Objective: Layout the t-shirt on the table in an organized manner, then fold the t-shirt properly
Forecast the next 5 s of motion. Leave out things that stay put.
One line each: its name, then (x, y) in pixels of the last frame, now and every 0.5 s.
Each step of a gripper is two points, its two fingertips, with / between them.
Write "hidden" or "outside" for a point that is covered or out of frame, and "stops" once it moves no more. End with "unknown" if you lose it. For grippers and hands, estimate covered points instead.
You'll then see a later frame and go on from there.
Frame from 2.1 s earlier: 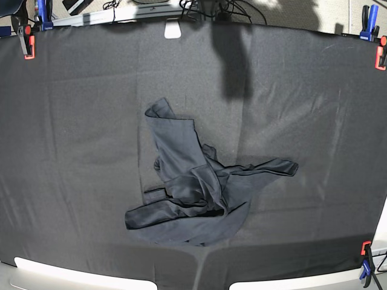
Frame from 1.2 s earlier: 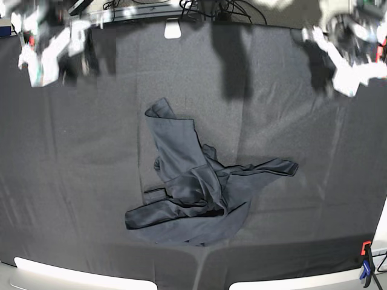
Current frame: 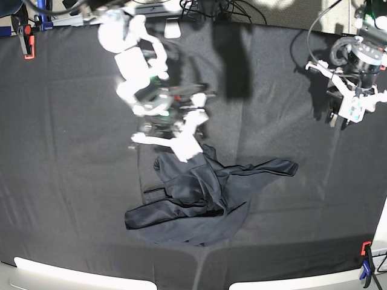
robot's left gripper: (339, 128)/(329, 124) (339, 128)/(329, 124) (339, 128)/(329, 124) (339, 128)/(329, 124) (334, 130)/(323, 125) (304, 159)/(294, 152) (269, 168)/(262, 159) (277, 185)/(271, 177) (273, 177)/(267, 168) (261, 177)/(255, 168) (269, 175)/(269, 175)
robot's right gripper: (200, 143)/(184, 154) (195, 147)/(181, 157) (177, 157)/(177, 158) (160, 203)/(160, 203) (187, 174)/(169, 185) (163, 145)/(146, 153) (125, 135)/(107, 140) (125, 136)/(107, 141) (128, 135)/(110, 140) (130, 137)/(111, 141) (149, 144)/(131, 148)

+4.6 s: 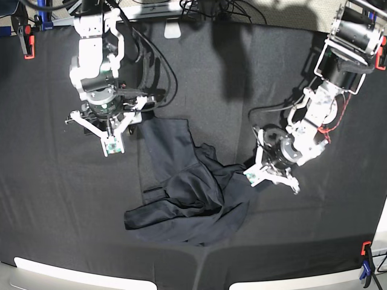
dark grey t-shirt: (193, 191) (194, 191) (194, 191) (194, 191) (178, 176) (158, 158) (140, 138) (133, 130) (133, 130) (133, 130) (135, 133)
robot's left gripper: (257, 173)/(256, 171) (274, 178)/(273, 178) (294, 173)/(293, 173) (293, 173)/(293, 173) (294, 173)/(293, 173) (293, 157)/(291, 156) (280, 156)/(272, 150) (253, 147)/(244, 137) (204, 145)/(199, 132) (177, 144)/(173, 132) (192, 151)/(190, 146)
robot's right gripper: (129, 136)/(111, 141) (158, 154)/(136, 160) (194, 160)/(173, 169) (192, 157)/(173, 166) (156, 180)/(156, 181) (83, 189)/(82, 189) (30, 105)/(29, 104) (46, 114)/(28, 111) (53, 117)/(36, 115) stops

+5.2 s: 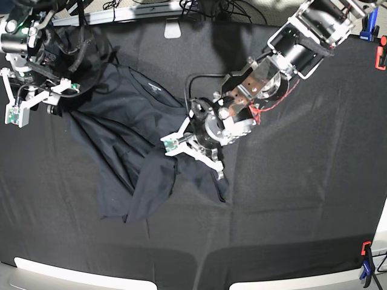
dark grey t-shirt: (135, 134) (174, 154) (208, 162) (215, 163) (215, 163) (215, 163) (215, 163) (236, 159) (266, 152) (274, 161) (243, 167)
robot's left gripper: (195, 153)/(195, 153) (254, 185)/(253, 185) (315, 185)/(315, 185) (317, 181)/(316, 181) (317, 181)/(316, 181) (317, 181)/(316, 181) (317, 181)/(316, 181) (317, 182)/(316, 181) (376, 202)/(376, 202) (370, 249)/(369, 249) (273, 242)/(273, 242)
robot's right gripper: (54, 116)/(36, 113) (55, 118)/(38, 116) (81, 124)/(62, 126) (181, 102)/(164, 113) (211, 81)/(203, 99) (238, 92)/(233, 109) (276, 118)/(267, 133) (263, 131)/(260, 135) (321, 121)/(320, 121) (288, 175)/(288, 176) (190, 167)/(189, 168)

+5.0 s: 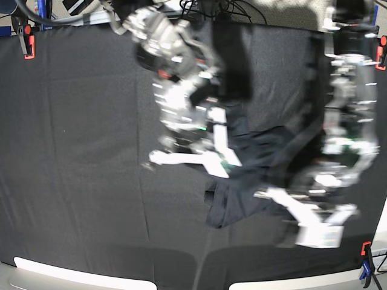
dark grey t-shirt: (243, 167) (187, 156) (169, 155) (162, 153) stops
robot's left gripper: (273, 242)/(273, 242) (179, 230)/(178, 230) (152, 242)/(149, 241) (154, 250)/(139, 239) (241, 233)/(228, 223) (271, 166)/(259, 155) (310, 159)/(296, 152) (297, 158)/(283, 152) stops
robot's right gripper: (190, 167)/(189, 168) (95, 159)/(94, 159) (64, 152)/(61, 153) (60, 152)/(45, 152) (70, 153)/(55, 153) (127, 170)/(111, 176) (132, 141)/(119, 151) (97, 126)/(85, 137) (102, 140)/(89, 149) (105, 149)/(102, 152) (71, 203)/(71, 203)

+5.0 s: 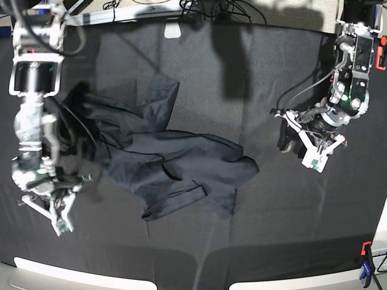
dark grey t-shirt: (160, 152) (160, 152) (160, 152) (160, 152) (151, 156) (140, 160) (118, 157) (113, 156) (110, 158) (110, 160) (111, 161)
robot's left gripper: (297, 157)/(282, 151) (298, 157)/(283, 151) (298, 157)/(283, 151) (298, 156)/(283, 150) (298, 156)/(283, 150) (298, 155)/(283, 149) (283, 152)/(269, 146) (235, 170)/(221, 163) (203, 163)/(189, 158) (202, 224)/(202, 224) (207, 244)/(194, 241)
robot's right gripper: (71, 203)/(71, 203) (96, 157)/(96, 157) (97, 142)/(85, 154) (104, 142)/(95, 157) (92, 161)/(90, 164) (31, 194)/(31, 194) outside outside (2, 177)/outside (11, 175)/(4, 175) (12, 170)/(5, 171)

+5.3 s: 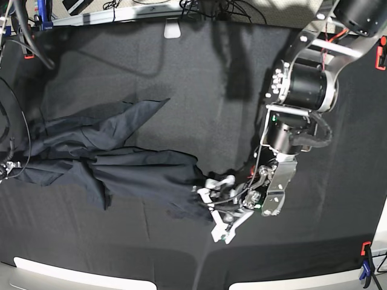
dark grey t-shirt: (112, 161) (116, 163) (120, 165) (120, 165) (120, 165) (120, 165) (120, 165) (120, 166) (121, 165) (124, 165) (125, 164)
robot's left gripper: (211, 203)/(199, 200) (215, 221)/(215, 221) (238, 256)/(234, 255) (229, 199)/(222, 197) (208, 170)/(195, 166) (202, 161)/(188, 158) (195, 178)/(182, 176) (178, 174)/(178, 174) (226, 208)/(226, 208) (253, 186)/(237, 180) (213, 172)/(198, 167)
robot's right gripper: (12, 172)/(6, 173) (12, 172)/(5, 172) (31, 173)/(24, 173) (35, 176)/(29, 177) (35, 176)/(28, 177) (35, 177)/(28, 178) (36, 178)/(29, 179) (36, 178)/(29, 178) (36, 178)/(29, 179) (48, 200)/(41, 202) (47, 198)/(40, 200)

